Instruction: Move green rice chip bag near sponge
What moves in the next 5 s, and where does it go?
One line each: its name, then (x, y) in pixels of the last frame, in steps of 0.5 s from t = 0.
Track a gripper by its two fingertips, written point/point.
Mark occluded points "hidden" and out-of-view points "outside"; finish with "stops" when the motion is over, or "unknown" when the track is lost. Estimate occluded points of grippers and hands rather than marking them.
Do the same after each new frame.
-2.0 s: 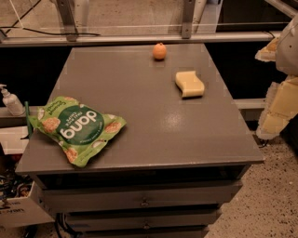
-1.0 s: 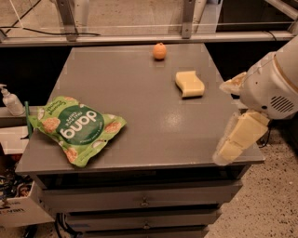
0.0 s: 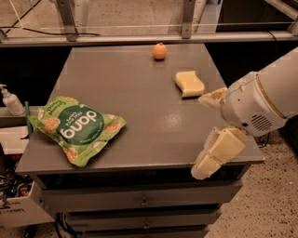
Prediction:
green rice chip bag: (76, 129) (76, 129) (76, 129) (76, 129) (76, 129) (76, 129) (76, 129) (76, 129) (75, 129) (71, 130) (67, 131)
robot gripper: (196, 175)/(200, 99) (184, 172)/(193, 99) (158, 164)/(172, 95) (131, 159)/(150, 91) (119, 163)/(140, 95) (108, 167)/(130, 99) (95, 172)/(120, 104) (82, 172)/(111, 107) (68, 173)/(102, 110) (74, 160)/(97, 117) (81, 146)/(91, 125)

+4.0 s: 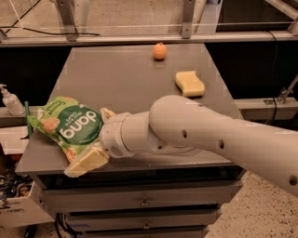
green rice chip bag: (75, 129) (71, 130) (67, 131) (68, 131) (80, 129) (106, 123) (131, 116) (155, 109) (167, 107) (174, 107) (174, 107)
robot gripper: (68, 173)/(102, 110) (74, 160)/(97, 117) (81, 146)/(91, 125) (89, 135)/(91, 129) (101, 130)/(103, 124) (127, 123)/(129, 117) (152, 116)/(154, 111) (176, 108)/(178, 103) (189, 101)/(192, 96) (196, 97)/(199, 93) (199, 96)/(202, 93)

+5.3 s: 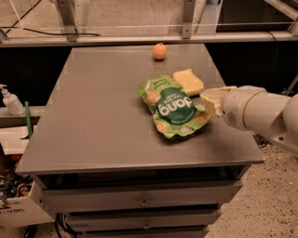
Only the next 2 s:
robot gripper: (201, 95)/(204, 92) (189, 106)/(225, 80) (187, 108)/(238, 71) (194, 98)/(253, 57) (214, 72)/(277, 28)

